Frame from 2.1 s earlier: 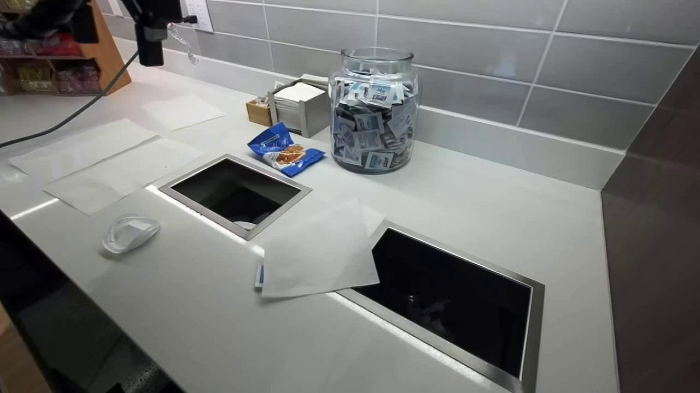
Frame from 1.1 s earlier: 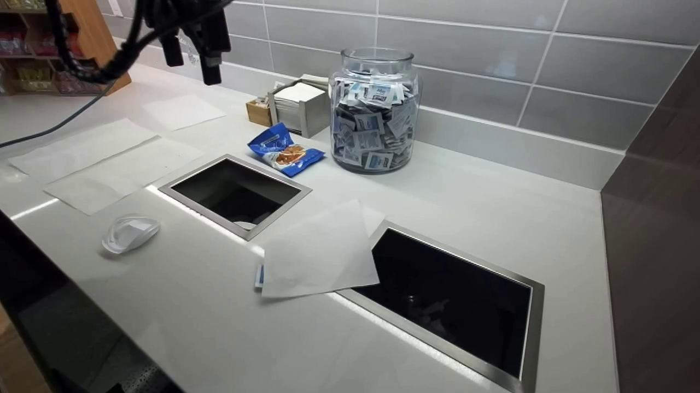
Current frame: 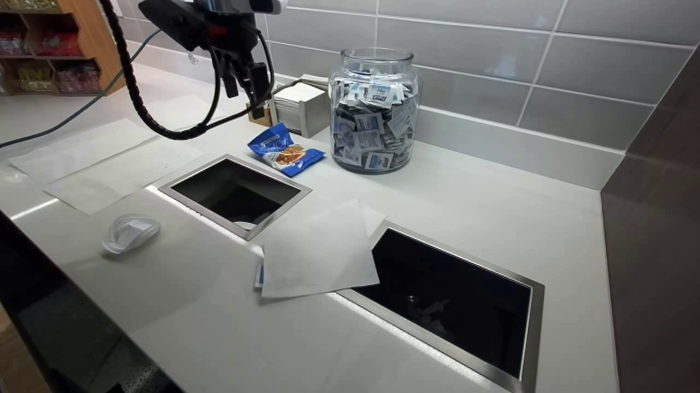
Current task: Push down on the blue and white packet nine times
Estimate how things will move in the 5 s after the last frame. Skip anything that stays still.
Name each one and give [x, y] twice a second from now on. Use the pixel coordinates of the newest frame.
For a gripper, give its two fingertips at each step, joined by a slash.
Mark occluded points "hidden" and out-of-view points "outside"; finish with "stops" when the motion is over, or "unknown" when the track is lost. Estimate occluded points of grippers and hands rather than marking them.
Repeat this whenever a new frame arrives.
gripper: [260, 118]/[235, 99] [259, 117]/[237, 96] [275, 126]/[261, 107] [285, 138]/[279, 130] [288, 147]/[288, 146] [291, 153]/[291, 153] [293, 152]/[293, 152] [291, 143]/[290, 143] [285, 141]/[285, 141] stops

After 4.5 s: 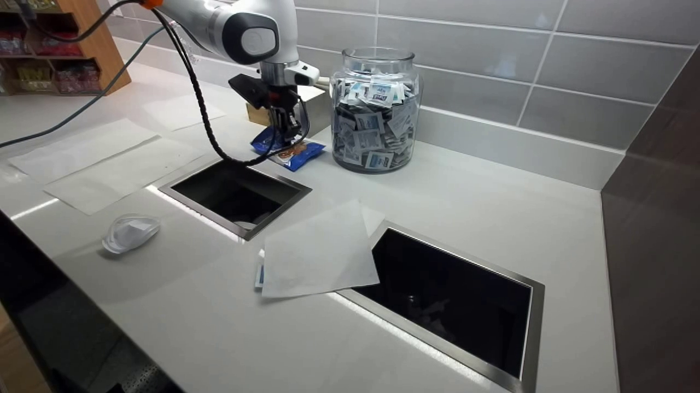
gripper: [288, 148]/[287, 148] [285, 144]/[285, 143] [287, 134]/[287, 134] [295, 140]/[295, 140] [293, 153]/[293, 153] [293, 154]/[293, 154] [288, 147]/[288, 147] [279, 148]/[279, 147] [281, 155]/[281, 155] [284, 161]/[284, 161] [286, 159]/[285, 158]

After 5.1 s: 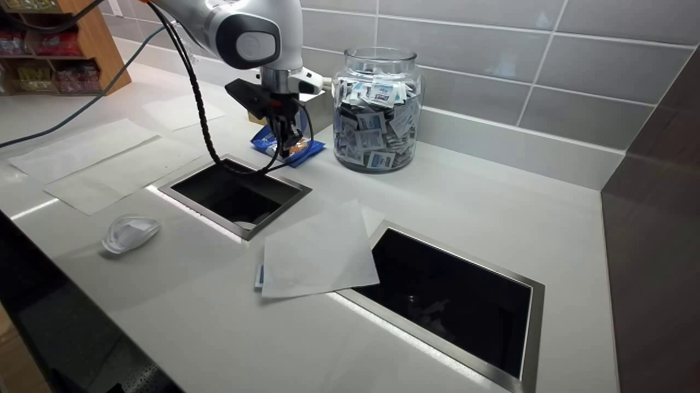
gripper: [285, 157]/[285, 157] [281, 144]/[281, 144] [275, 156]/[274, 156] [279, 156]/[279, 156] [278, 143]/[277, 142] [279, 139]/[279, 138] [282, 146]/[281, 146] [284, 147]/[283, 147] [276, 150]/[276, 150] [274, 144]/[274, 144] [291, 122]/[291, 122]

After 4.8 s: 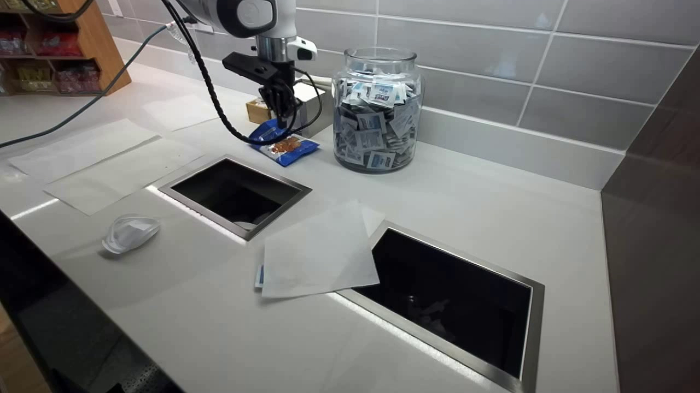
gripper: [284, 128]/[283, 128] [298, 126]/[298, 126] [299, 141]/[299, 141] [298, 148]/[298, 148] [296, 139]/[295, 139] [289, 133]/[289, 133] [288, 144]/[288, 144] [288, 140]/[288, 140] [287, 140]/[287, 139] [286, 155]/[286, 155] [287, 155]/[287, 155]

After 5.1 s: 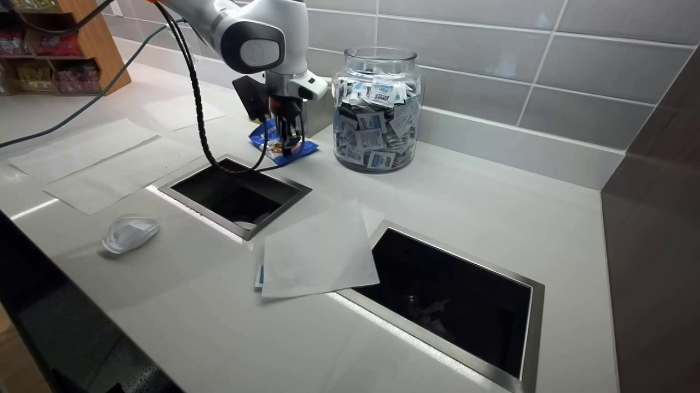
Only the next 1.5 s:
gripper: [287, 155]/[287, 154] [288, 141]/[284, 136] [288, 131]/[277, 116] [289, 125]/[279, 108]

